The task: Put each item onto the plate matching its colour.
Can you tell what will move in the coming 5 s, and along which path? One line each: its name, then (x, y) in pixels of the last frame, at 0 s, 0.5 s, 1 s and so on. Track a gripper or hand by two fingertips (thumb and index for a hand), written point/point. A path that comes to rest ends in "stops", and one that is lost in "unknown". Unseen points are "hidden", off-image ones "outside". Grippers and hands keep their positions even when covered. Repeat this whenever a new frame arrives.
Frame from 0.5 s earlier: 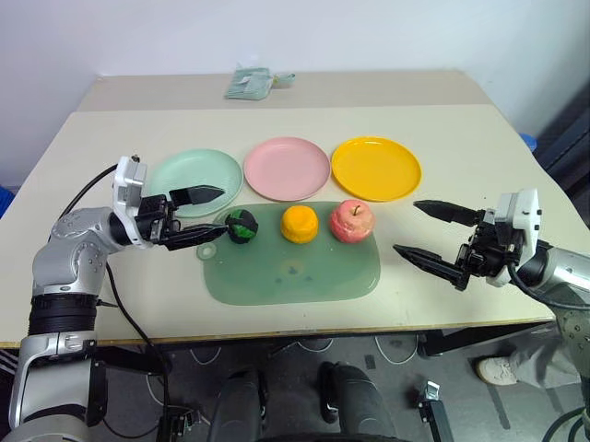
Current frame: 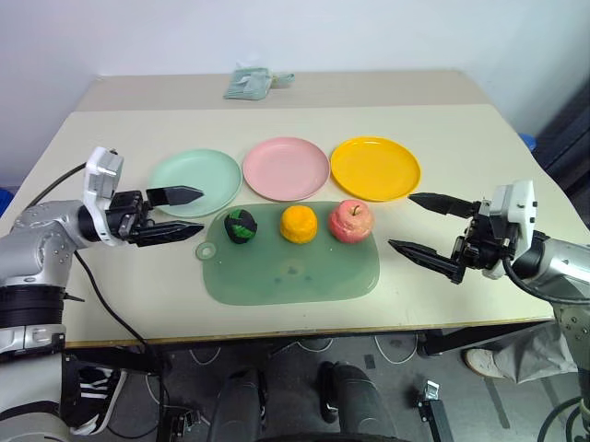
green and black toy watermelon: (241, 227) (242, 226) (244, 226) (245, 226) (245, 226) (246, 227) (248, 228) (248, 227) (244, 214) (201, 157) (199, 173)
left gripper: (204, 193)/(205, 227) (213, 195)/(220, 226) (223, 197)/(235, 226) (233, 199)/(249, 226) (242, 204)/(259, 230) (246, 206)/(263, 231) (251, 208)/(265, 230) (249, 207)/(265, 229) (242, 195)/(257, 209) (188, 137)/(208, 145) (182, 141)/(210, 151)
right gripper: (408, 196)/(388, 241) (389, 199)/(368, 243) (369, 202)/(348, 244) (353, 204)/(332, 244) (355, 203)/(333, 242) (356, 200)/(334, 240) (357, 197)/(335, 237) (358, 196)/(336, 236) (358, 192)/(336, 233) (366, 155)/(335, 190) (353, 155)/(322, 189)
bystander's hand: outside outside outside outside outside outside outside outside (585, 145)/(580, 141) (548, 120)/(538, 127) (546, 119)/(537, 128)

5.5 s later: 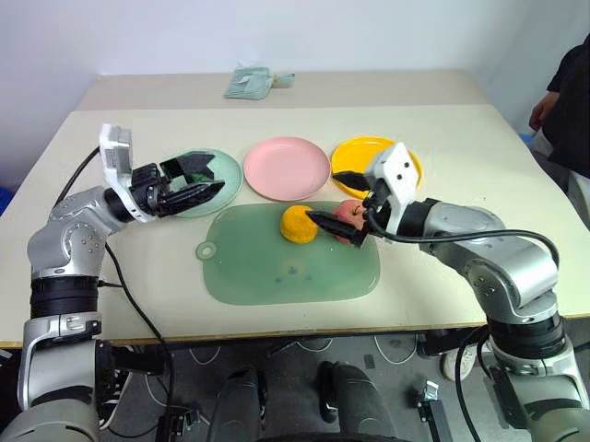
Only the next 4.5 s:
yellow-orange fruit: (299, 224) (299, 224) (299, 224) (299, 224) (290, 225) (372, 152) (374, 167) (373, 173) stops
pink-red apple: (351, 222) (351, 222) (351, 222) (351, 222) (356, 221) (354, 222) (354, 222) (355, 222) (350, 212) (322, 171)
left gripper: (215, 156)/(225, 182) (216, 171)/(222, 202) (213, 179)/(218, 211) (209, 190)/(216, 223) (208, 192)/(217, 227) (208, 170)/(223, 202) (210, 170)/(226, 201) (208, 186)/(214, 217) (206, 184)/(215, 214) (190, 168)/(210, 192)
right gripper: (332, 176)/(305, 212) (325, 181)/(299, 217) (324, 183)/(298, 217) (305, 203)/(285, 236) (300, 209)/(281, 237) (376, 135)/(357, 159) (397, 122)/(362, 137) (377, 183)/(350, 205) (364, 196)/(338, 219) (337, 157)/(312, 176)
bystander's hand: (539, 121)/(533, 128) (531, 120)/(525, 127) (523, 119)/(515, 126) (526, 116)/(519, 122) (528, 115)/(521, 122) (532, 103)/(524, 110) (538, 107)/(530, 114) (550, 117)/(541, 120) outside outside

